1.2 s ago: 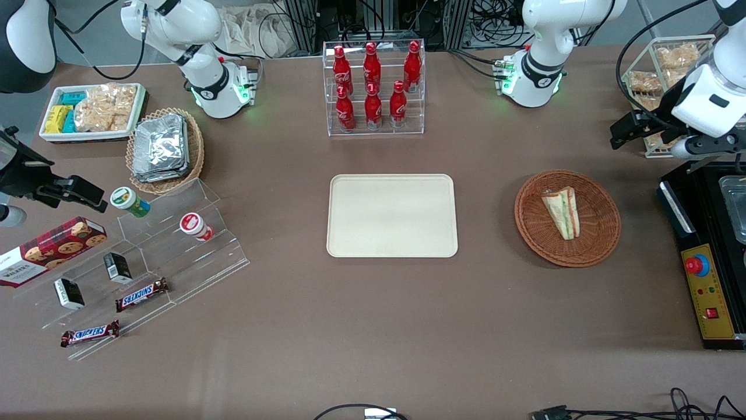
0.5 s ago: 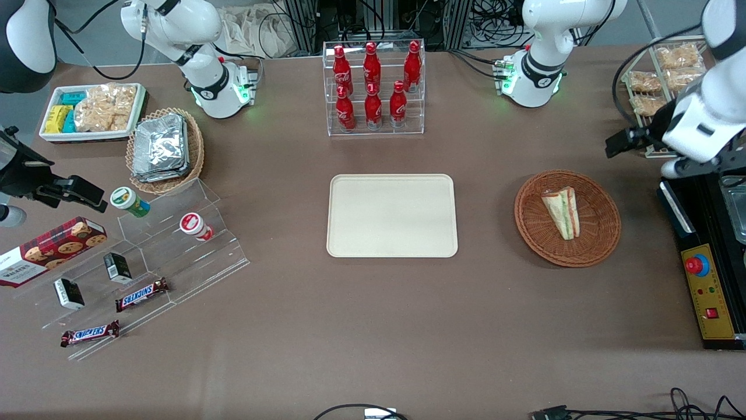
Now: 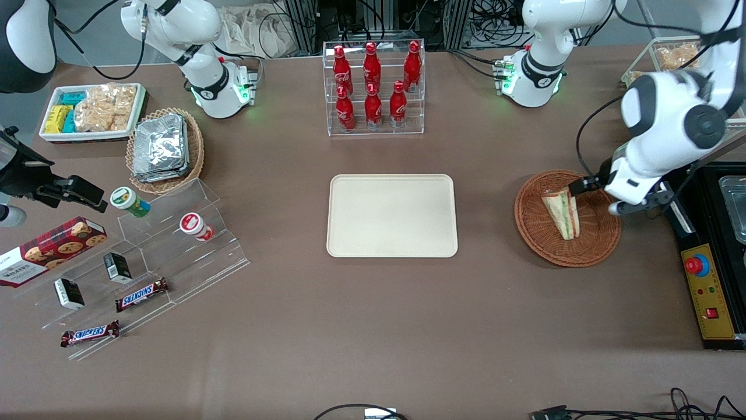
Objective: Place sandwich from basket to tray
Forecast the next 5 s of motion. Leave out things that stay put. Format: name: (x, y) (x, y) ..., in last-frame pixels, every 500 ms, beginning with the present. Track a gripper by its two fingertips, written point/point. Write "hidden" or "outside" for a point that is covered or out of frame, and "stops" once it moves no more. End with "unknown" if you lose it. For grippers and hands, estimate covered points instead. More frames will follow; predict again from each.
wrapped triangular sandwich: (563, 212) (563, 212) (563, 212) (570, 208) (576, 182) (544, 164) (464, 171) (443, 201) (440, 208) (437, 215) (435, 219)
gripper: (572, 193)/(604, 185) (553, 210)/(581, 202) (553, 210)/(578, 203) (568, 203)/(577, 201) (628, 160)/(635, 159) (529, 147)/(536, 147) (460, 153)/(467, 153) (438, 197)/(443, 197) (432, 213)/(438, 212) (426, 214)/(444, 212) (432, 203)/(466, 197)

